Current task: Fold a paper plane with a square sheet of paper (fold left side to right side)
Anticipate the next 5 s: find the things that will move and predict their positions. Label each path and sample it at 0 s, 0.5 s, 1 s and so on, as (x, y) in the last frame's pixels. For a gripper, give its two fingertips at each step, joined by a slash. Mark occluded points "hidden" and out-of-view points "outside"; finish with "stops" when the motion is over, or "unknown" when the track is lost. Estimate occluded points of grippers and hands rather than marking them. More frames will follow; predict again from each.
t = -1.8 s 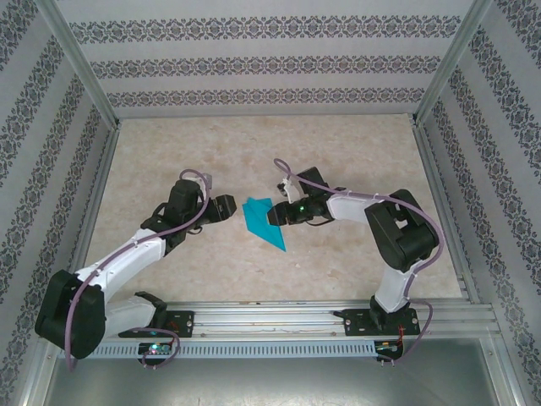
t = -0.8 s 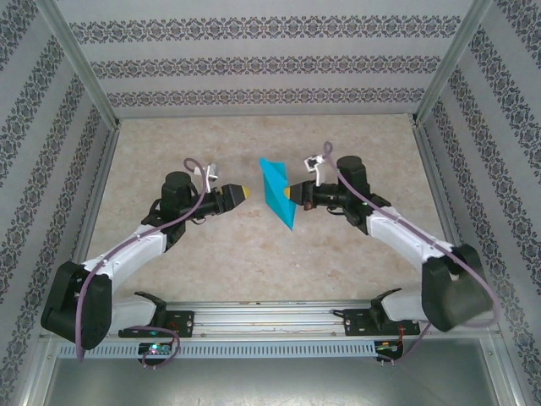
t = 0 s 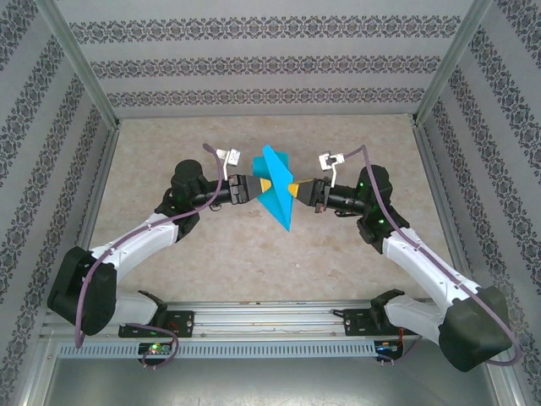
blue folded paper: (275, 185) (267, 191) (271, 188) (270, 185) (269, 184) (274, 185) (277, 187) (279, 188) (278, 188) (281, 200) (277, 208)
robot's left gripper: (267, 184)/(271, 184) (269, 182)/(271, 183) (269, 182)/(269, 182) (267, 177)/(267, 177) (264, 177)/(264, 177) (268, 177)/(268, 177) (274, 181)/(274, 181) (275, 181)/(275, 181) (256, 179)/(263, 181) (192, 187)/(213, 188) (169, 199)/(192, 196)
robot's right gripper: (288, 187)/(288, 187) (283, 191)/(283, 191) (283, 191)/(284, 191) (302, 182)/(311, 180) (314, 196)/(325, 200) (287, 212)/(296, 214) (281, 200)/(287, 200) (286, 195)/(288, 195) (287, 195)/(288, 195) (282, 204)/(282, 204) (279, 210)/(279, 209)

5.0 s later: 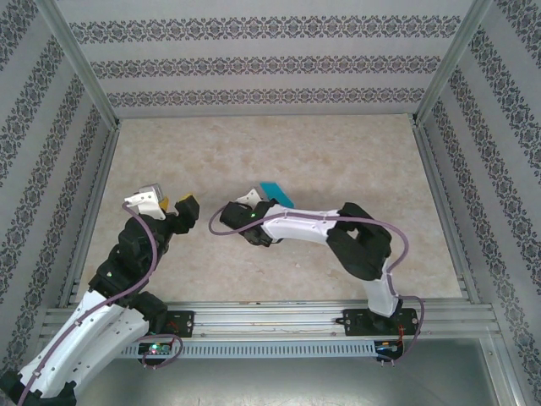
blue folded paper: (277, 208) (279, 213) (284, 214) (284, 214) (284, 214) (284, 214) (283, 215) (276, 214) (273, 218) (272, 222) (271, 226)
robot's left gripper: (169, 199)/(192, 196) (172, 199)/(196, 196) (178, 199)/(202, 197) (214, 205)/(233, 202) (249, 208)/(263, 203) (266, 206)/(277, 201) (275, 203)/(276, 202) (268, 202)/(268, 202) (267, 206)/(267, 206) (263, 210)/(264, 210) (263, 212)/(263, 212)
robot's right gripper: (279, 209)/(279, 209) (276, 221)/(281, 217) (270, 218)/(290, 209) (287, 214)/(316, 212) (312, 211)/(335, 218) (314, 214)/(335, 221) (316, 213)/(337, 221) (305, 218)/(323, 221) (283, 213)/(290, 212) (277, 209)/(280, 209) (277, 207)/(279, 207)

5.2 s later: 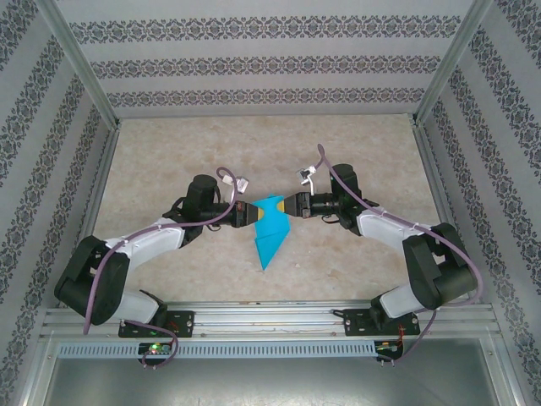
blue folded paper: (271, 228) (272, 235) (276, 236) (277, 236) (275, 235) (275, 236) (275, 236) (280, 237) (282, 235) (283, 233) (289, 227)
robot's left gripper: (263, 214)/(263, 214) (251, 215)/(261, 216) (247, 221)/(260, 227) (272, 246)/(285, 257) (273, 247)/(286, 259) (271, 249)/(279, 257) (272, 250)/(276, 254) (273, 251)/(273, 251) (277, 252)/(278, 252) (283, 246)/(283, 247) (287, 240)/(287, 240)
robot's right gripper: (278, 207)/(279, 207) (281, 212)/(282, 212) (290, 217)/(290, 217) (290, 217)/(290, 217) (289, 217)/(289, 217) (288, 217)/(288, 217) (288, 218)/(288, 218) (295, 212)/(299, 215) (324, 209)/(332, 215) (321, 215)/(329, 221) (305, 223)/(313, 227)

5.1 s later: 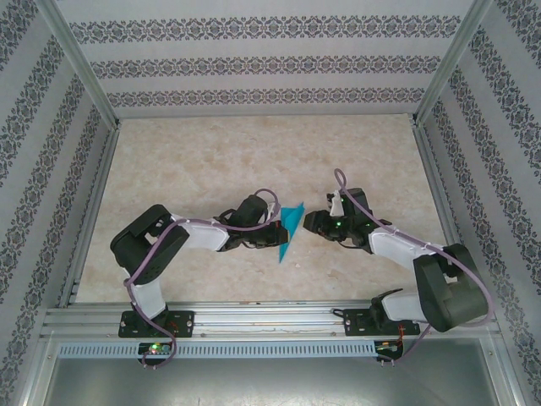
robot's left gripper: (288, 239)/(289, 239) (293, 238)/(294, 238) (294, 234)/(294, 234) (292, 235)/(292, 235) (292, 233)/(292, 233) (292, 233)/(292, 233) (286, 233)/(291, 230) (284, 227)/(291, 223) (286, 227)/(291, 225) (286, 225)/(287, 224) (285, 225)/(285, 224)
robot's right gripper: (303, 223)/(311, 228) (300, 222)/(307, 226) (298, 220)/(304, 224) (295, 215)/(302, 220) stops

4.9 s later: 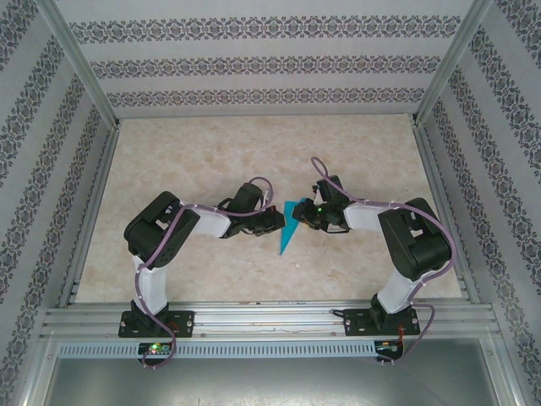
robot's left gripper: (285, 225)/(286, 224) (285, 225)/(285, 225) (285, 225)/(285, 225) (285, 225)/(286, 225) (285, 225)/(286, 225) (286, 225)/(286, 225) (286, 226)/(286, 226) (286, 226)/(287, 225) (278, 216)/(282, 215) (288, 221)/(288, 221) (290, 234)/(290, 234)

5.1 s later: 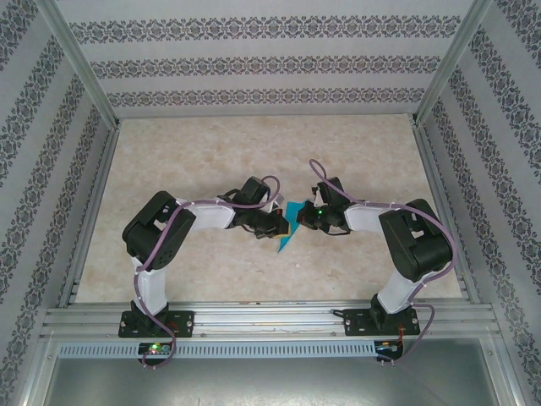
robot's right gripper: (298, 221)/(299, 221) (298, 221)/(299, 221) (298, 221)/(299, 221) (299, 209)/(299, 209) (303, 221)/(304, 221) (302, 221)/(303, 221) (296, 224)/(296, 224) (292, 226)/(293, 226) (293, 226)/(293, 227) (294, 226)/(294, 226) (297, 223)/(297, 223)

